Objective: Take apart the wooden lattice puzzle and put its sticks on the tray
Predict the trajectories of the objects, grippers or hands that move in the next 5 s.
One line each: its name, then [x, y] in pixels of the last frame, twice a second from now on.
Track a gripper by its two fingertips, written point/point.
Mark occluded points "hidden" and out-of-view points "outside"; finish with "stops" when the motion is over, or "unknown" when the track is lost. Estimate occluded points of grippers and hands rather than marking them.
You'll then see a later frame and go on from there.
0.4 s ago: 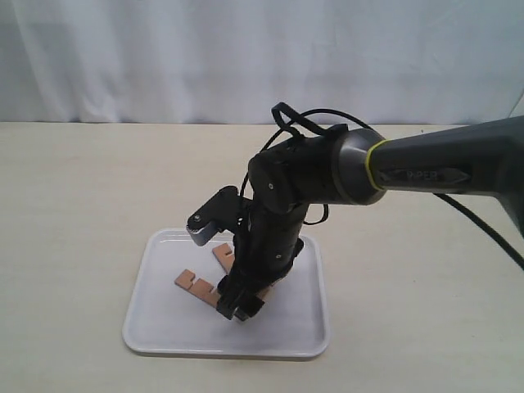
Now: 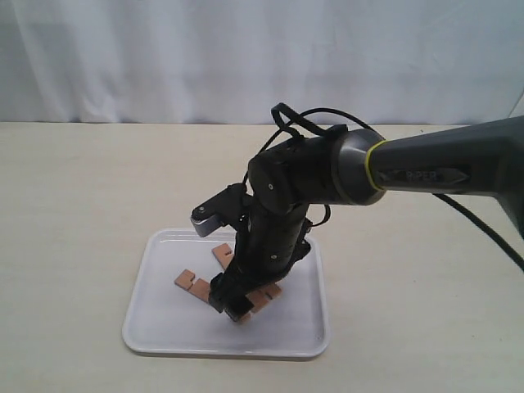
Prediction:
robot's right gripper: [231, 315]/[276, 274] [228, 315]/[279, 273] [264, 266]/[268, 263] [323, 250]/[326, 249] [392, 286]/[395, 283] [411, 228]/[414, 226] [405, 280]/[408, 278] [423, 369]/[426, 367] [449, 358]/[452, 356] outside outside

